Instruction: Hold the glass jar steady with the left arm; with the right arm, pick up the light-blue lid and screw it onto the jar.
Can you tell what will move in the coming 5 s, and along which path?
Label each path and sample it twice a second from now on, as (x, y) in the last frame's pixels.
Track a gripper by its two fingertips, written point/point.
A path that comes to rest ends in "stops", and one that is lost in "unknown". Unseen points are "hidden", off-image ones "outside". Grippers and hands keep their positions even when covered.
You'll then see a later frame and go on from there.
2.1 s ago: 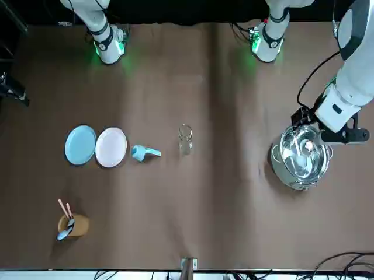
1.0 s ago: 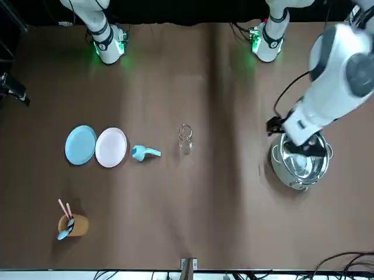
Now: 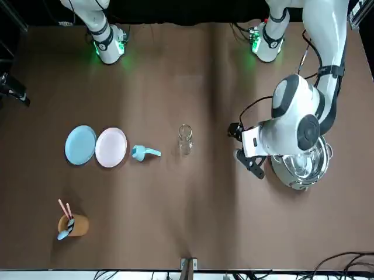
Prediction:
right gripper: (228, 135)/(238, 153) (222, 134)/(227, 155) (216, 135)/(217, 158) (211, 135)/(208, 162) (206, 137)/(201, 164) (202, 138)/(196, 164) (200, 143)/(194, 167) (198, 146)/(194, 169) (197, 147)/(193, 170) stops

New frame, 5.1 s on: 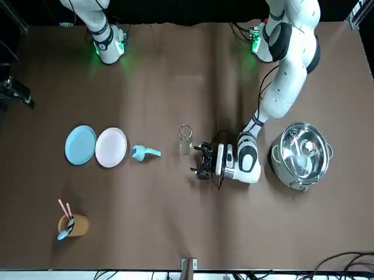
clear glass jar: (185, 140) (185, 140) (184, 139) (181, 137) stops
left gripper: (33, 108)/(34, 103) (54, 124)/(56, 118) (78, 135)/(79, 130) (98, 141)/(98, 136) (108, 148)/(109, 143) (117, 156)/(117, 147) (123, 165)/(119, 145) (127, 158)/(124, 138) (130, 160)/(129, 139) (134, 163)/(133, 142) (137, 162)/(136, 143)
right gripper: (194, 148)/(191, 169) (194, 146)/(190, 167) (191, 141)/(187, 162) (187, 137)/(183, 156) (184, 133)/(179, 151) (181, 130)/(176, 147) stops

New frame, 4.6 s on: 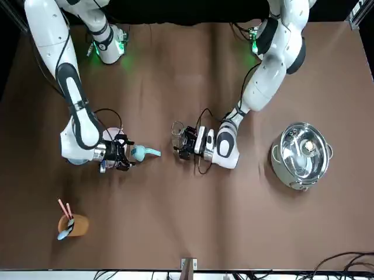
light-blue lid with strap: (144, 153) (144, 153) (144, 153) (143, 155) (135, 155) (135, 148) (150, 136) (164, 124) (173, 121) (176, 123) (177, 125)
left gripper: (135, 164)/(134, 143) (138, 162)/(137, 144) (140, 160)/(139, 144) (139, 162)/(138, 146) (133, 163)/(129, 147) (134, 157)/(131, 141) (151, 145)/(150, 130) (167, 133)/(170, 119) (174, 129)/(182, 116) (176, 130)/(186, 118) (176, 132)/(187, 120)

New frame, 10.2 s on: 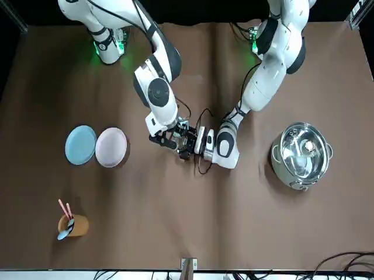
left gripper: (178, 140)/(188, 129) (178, 140)/(188, 131) (179, 140)/(188, 132) (180, 140)/(188, 132) (178, 137)/(187, 127) (176, 134)/(187, 121) (174, 131)/(186, 117) (175, 132)/(187, 118) (175, 133)/(187, 119) stops

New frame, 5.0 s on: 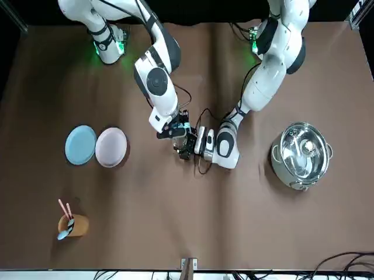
light-blue lid with strap: (179, 127) (179, 129) (178, 132) (178, 134) (178, 135) (178, 135) (181, 133) (180, 132) (180, 130) stops
left gripper: (174, 134)/(185, 121) (174, 135)/(186, 124) (175, 138)/(187, 128) (174, 139)/(186, 131) (173, 140)/(184, 134) (173, 141)/(184, 137) (174, 147)/(182, 142) (157, 155)/(164, 150) (141, 164)/(147, 157) (118, 164)/(123, 157) (83, 148)/(86, 142)

